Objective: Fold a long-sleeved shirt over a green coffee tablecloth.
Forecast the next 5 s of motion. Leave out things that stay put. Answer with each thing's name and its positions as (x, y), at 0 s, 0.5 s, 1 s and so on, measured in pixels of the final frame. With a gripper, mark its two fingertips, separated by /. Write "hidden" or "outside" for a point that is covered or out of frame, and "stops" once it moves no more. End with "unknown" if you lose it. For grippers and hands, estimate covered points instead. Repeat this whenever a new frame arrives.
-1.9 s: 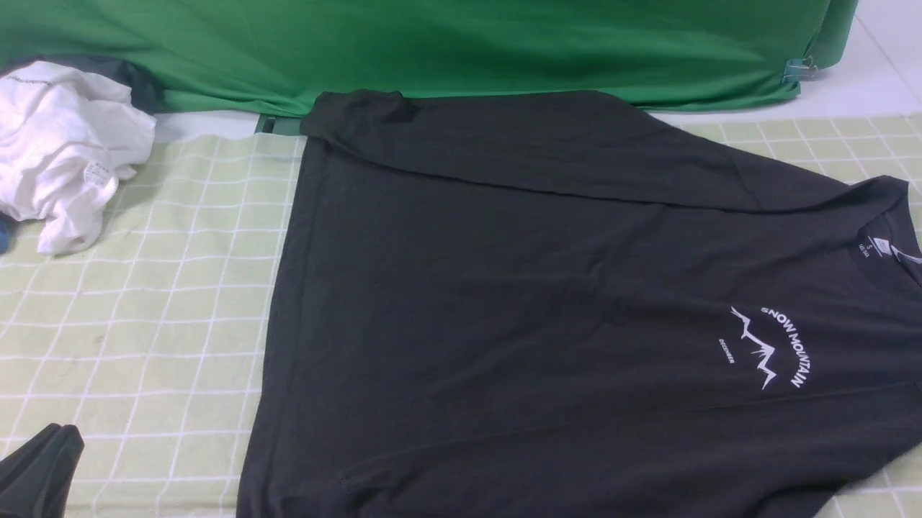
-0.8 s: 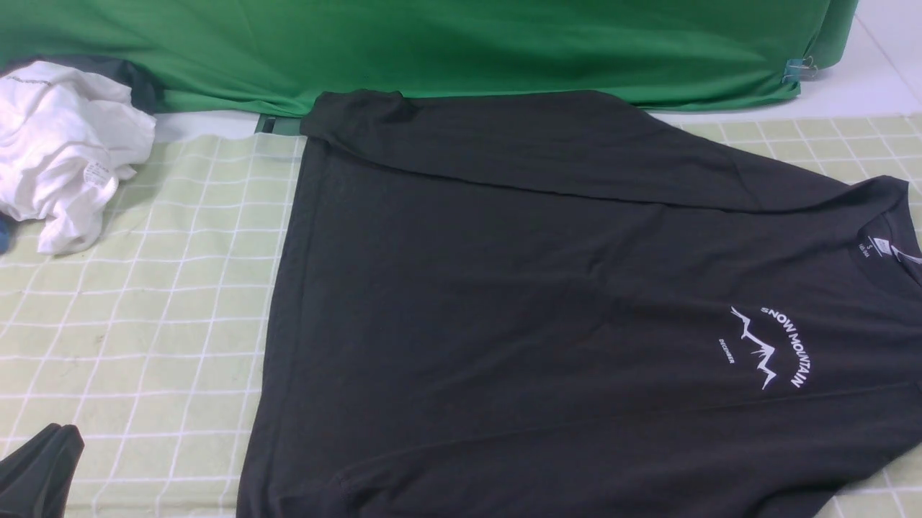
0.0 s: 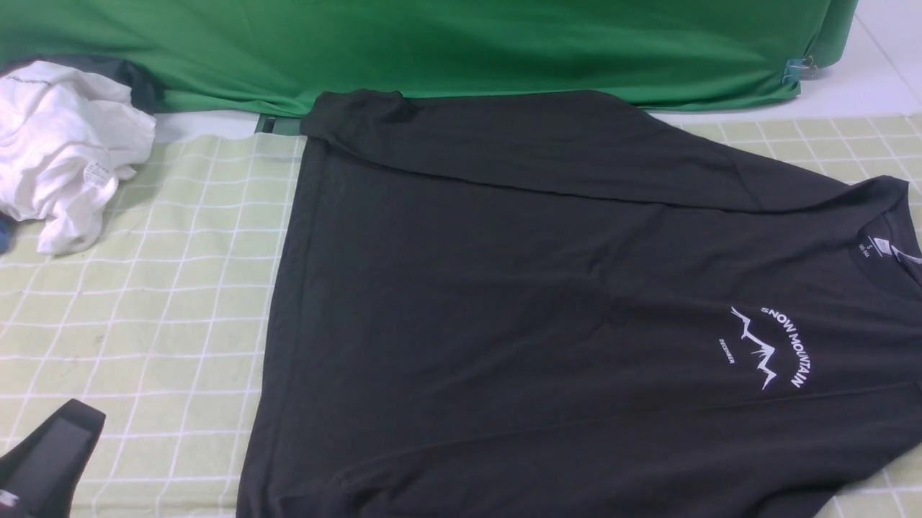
black long-sleeved shirt: (579, 325) (579, 325) (579, 325) (579, 325) (579, 325) (577, 316) (575, 307) (571, 299) stops
robot's left gripper: (83, 419)/(84, 418) outside (225, 449)/(233, 447) (236, 492)/(279, 482) (285, 490)/(329, 488) (283, 515)/(325, 513) (324, 395)/(326, 394) (327, 203)/(329, 202) (329, 237)/(341, 232) (265, 117)/(314, 92) (339, 158)/(374, 128)

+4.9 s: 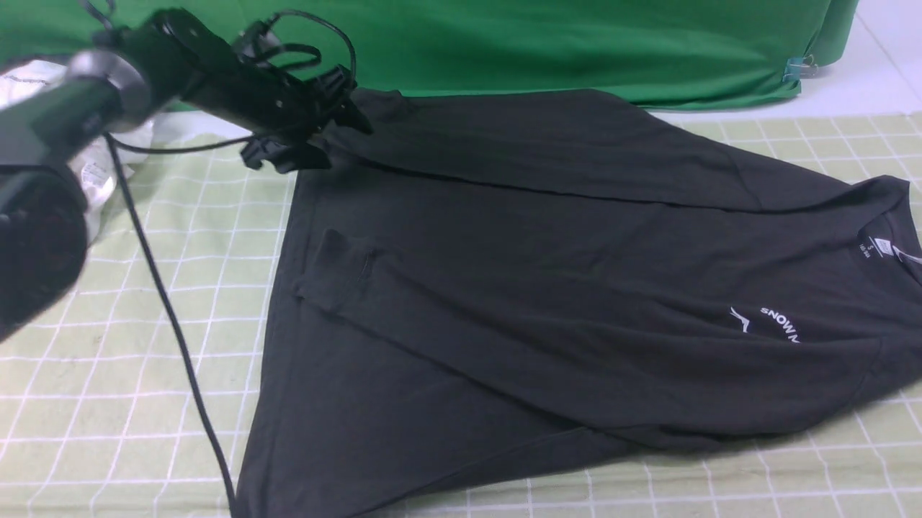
robot's left gripper: (330, 157)/(368, 128) (343, 146)/(364, 125) (335, 84)/(336, 83) (325, 68)/(326, 67) (341, 143)/(357, 131) (331, 154)/(349, 132) (343, 147)/(351, 127) (345, 122)/(346, 121) (350, 105)/(351, 103) (312, 320)/(315, 319) (289, 217)/(330, 201)

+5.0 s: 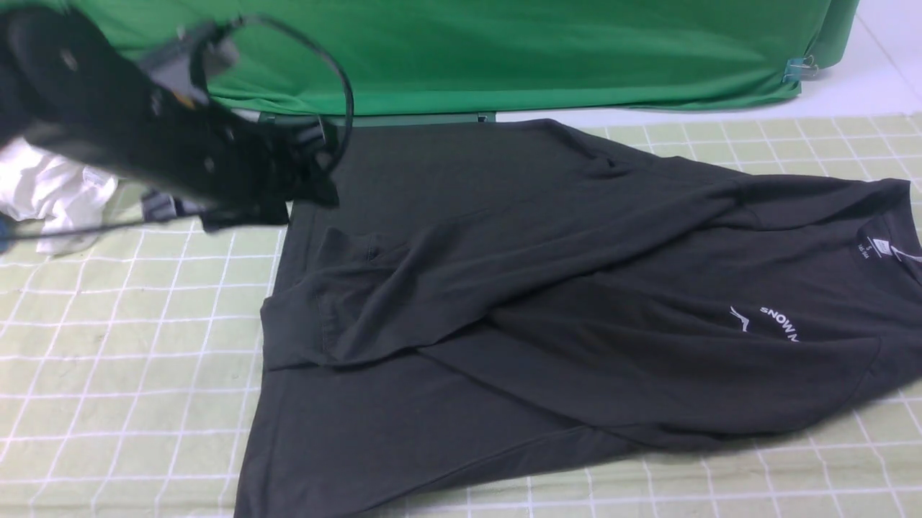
black long-sleeved shirt: (569, 307) (569, 307) (569, 307) (569, 307) (570, 306) (572, 305) (576, 300) (585, 301) (634, 371) (615, 329) (608, 290)
robot's left gripper: (289, 217)/(330, 201) (232, 342)/(285, 339) (218, 517)/(260, 517) outside (272, 516)/(277, 516) (265, 484)/(268, 484) (280, 460)/(283, 460) (274, 418)/(277, 418) outside (302, 320)/(305, 320) (362, 202)/(365, 201)
robot's right gripper: outside outside outside outside (896, 354)/outside (734, 462)/(765, 417) (727, 446)/(742, 418) (768, 426)/(770, 423) outside (811, 397)/(815, 394) (743, 253)/(746, 251)

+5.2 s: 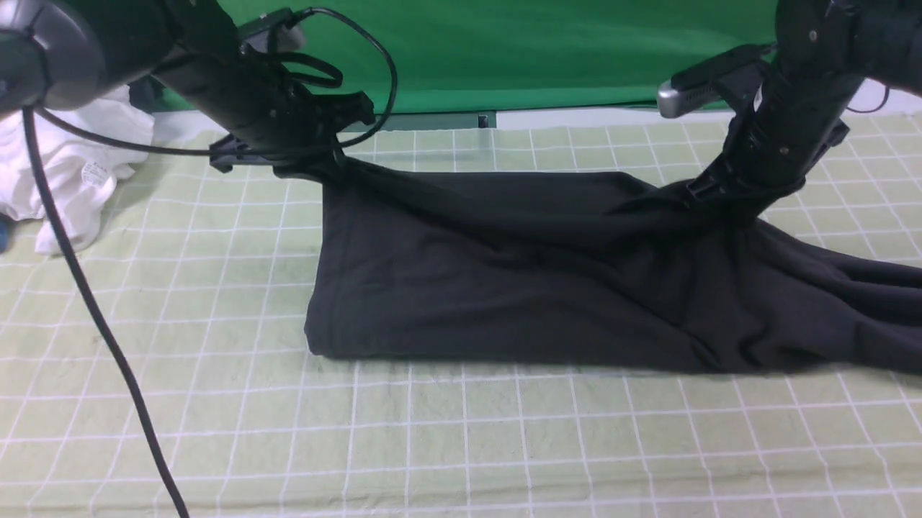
black long-sleeved shirt: (608, 275) (605, 259) (605, 256) (605, 254) (606, 253) (606, 253) (608, 253) (611, 252) (628, 252) stops
robot's left gripper: (339, 176)/(342, 175) (342, 176)/(344, 175) (316, 132)/(334, 124) (301, 64)/(341, 47) (319, 103)/(342, 95) (319, 73)/(339, 66) (318, 73)/(339, 67) (286, 78)/(308, 72) (278, 236)/(303, 230) (299, 290)/(339, 282) (360, 333)/(394, 327)
robot's right gripper: (730, 215)/(733, 214) (703, 203)/(706, 201) (691, 156)/(723, 138) (667, 206)/(667, 206) (733, 148)/(733, 148) outside outside outside outside outside outside

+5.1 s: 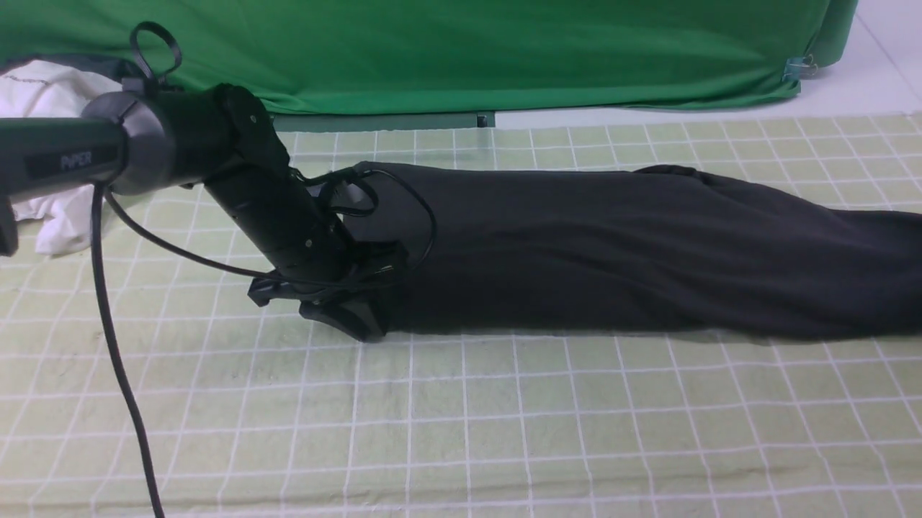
black long-sleeved shirt: (634, 255) (634, 287) (629, 334) (615, 361) (585, 357) (557, 357) (530, 366) stops
robot's left gripper: (365, 333)/(383, 330) (326, 370)/(332, 369) (299, 439)/(324, 440) (274, 368)/(347, 371) (254, 241)/(281, 238) (261, 222)/(263, 221) (254, 223)/(270, 220) (254, 237)/(277, 231) (267, 234)/(290, 225) (267, 232)/(290, 224) (261, 234)/(262, 234)
robot's right gripper: outside outside outside outside (840, 164)/(843, 164) (463, 255)/(466, 254) (373, 304)/(379, 303) (366, 337)/(420, 319) (835, 115)/(837, 114) outside (865, 285)/(866, 285)

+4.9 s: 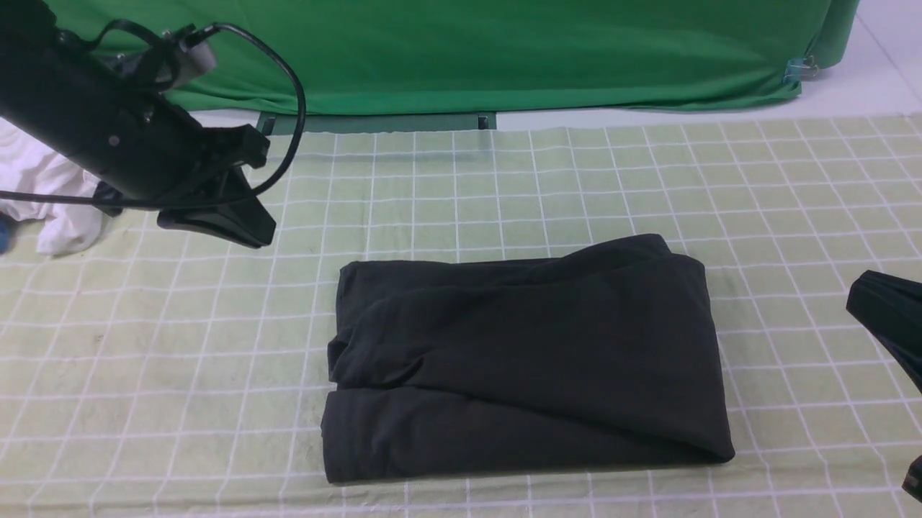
robot's left gripper: (261, 235)/(263, 234) (258, 209)/(259, 209) (250, 207)/(252, 207) (221, 202)/(222, 202) (211, 181)/(212, 181) (93, 92)/(95, 92) (23, 228)/(25, 228) (67, 208)/(69, 208) (70, 303)/(73, 304) outside outside
robot's right gripper: (868, 286)/(869, 286) (864, 284)/(868, 281) (863, 307)/(872, 300) outside outside outside outside outside outside stops

